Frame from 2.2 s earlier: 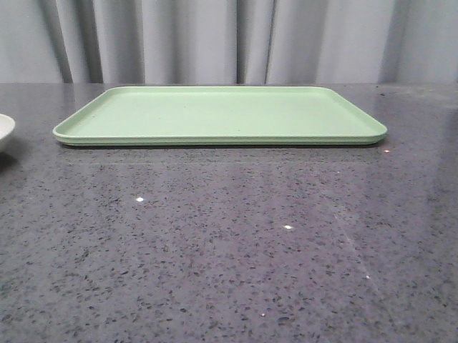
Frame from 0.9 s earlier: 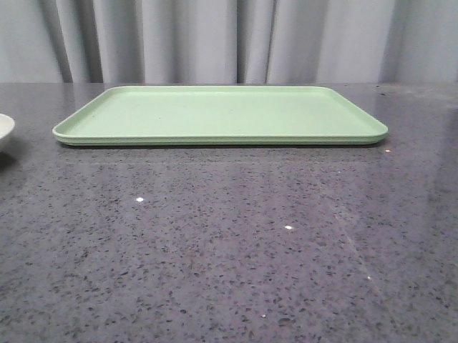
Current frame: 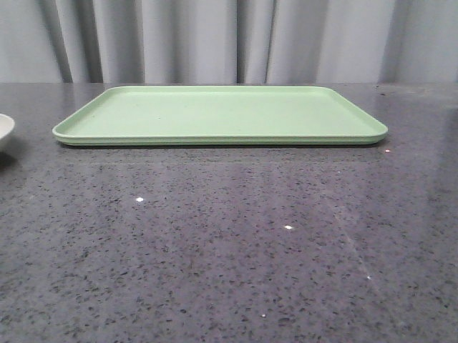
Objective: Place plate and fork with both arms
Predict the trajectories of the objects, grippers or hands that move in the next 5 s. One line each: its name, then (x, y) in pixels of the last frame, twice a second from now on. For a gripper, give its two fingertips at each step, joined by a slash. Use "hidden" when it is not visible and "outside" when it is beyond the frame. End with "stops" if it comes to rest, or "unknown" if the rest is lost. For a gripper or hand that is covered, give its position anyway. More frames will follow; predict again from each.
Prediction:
cream plate: (6, 131) (6, 131) (6, 131) (6, 131) (6, 131) (6, 131) (6, 131) (6, 130) (7, 130) (7, 130) (7, 120)

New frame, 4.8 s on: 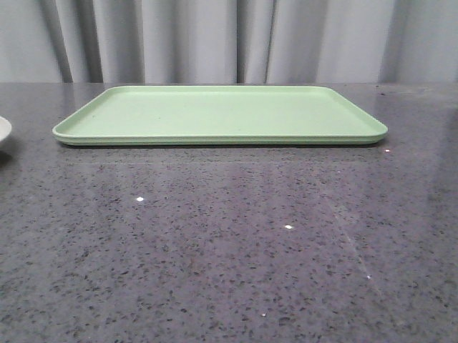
cream plate: (4, 131) (10, 104) (42, 62) (74, 21) (142, 40) (220, 74) (208, 88) (208, 101) (207, 105) stops
yellow fork: hidden hidden hidden hidden hidden (243, 70) (230, 85) (230, 99) (229, 102) stops
light blue spoon: hidden hidden hidden hidden hidden (215, 71) (203, 84) (204, 97) (203, 101) stops
robot's left gripper: outside outside outside outside (132, 32)/(133, 31) (158, 85)/(159, 84) (146, 95)/(148, 94) (147, 108)/(148, 107) (146, 113)/(150, 111) (131, 113)/(165, 94) (88, 17)/(129, 1)

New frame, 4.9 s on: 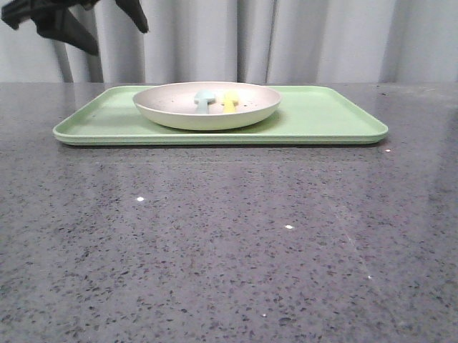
robot's left gripper: (103, 44)/(142, 27) outside outside stops
robot's right gripper: outside outside outside outside outside outside (227, 28)/(266, 33) (215, 81)/(253, 80) (221, 93)/(256, 92) (218, 96)/(252, 94) (216, 118)/(250, 116)

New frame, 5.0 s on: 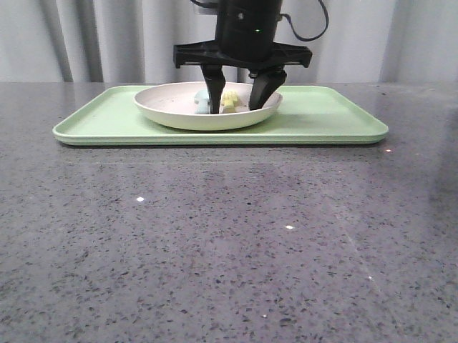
yellow fork: (229, 103) (229, 101) (235, 79) (279, 44) (319, 34) (314, 62) (310, 89) (306, 108) (302, 114) stops
robot's right gripper: (216, 118)/(250, 116) (230, 117)/(237, 117) (231, 106)/(238, 106) (295, 37)/(303, 38) (317, 35)/(324, 36) (317, 80)/(324, 80) (309, 114)/(316, 114) (307, 115)/(314, 115) (298, 114)/(323, 116) (325, 46)/(351, 46) outside

